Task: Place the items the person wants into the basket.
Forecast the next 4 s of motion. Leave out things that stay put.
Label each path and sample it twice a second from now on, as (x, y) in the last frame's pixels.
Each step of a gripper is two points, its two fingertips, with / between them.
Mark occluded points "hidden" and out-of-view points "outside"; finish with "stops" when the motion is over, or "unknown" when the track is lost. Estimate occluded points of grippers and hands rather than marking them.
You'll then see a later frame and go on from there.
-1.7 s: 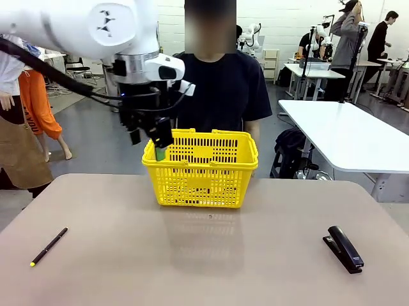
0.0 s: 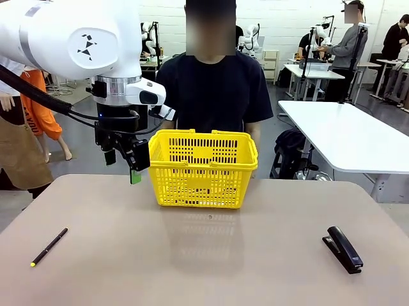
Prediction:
robot's left gripper: (135, 181)/(111, 165) (128, 178)/(111, 162) (128, 178)/(111, 162) (122, 176)/(110, 159) (128, 180)/(112, 164) (97, 156)/(86, 141) outside outside outside

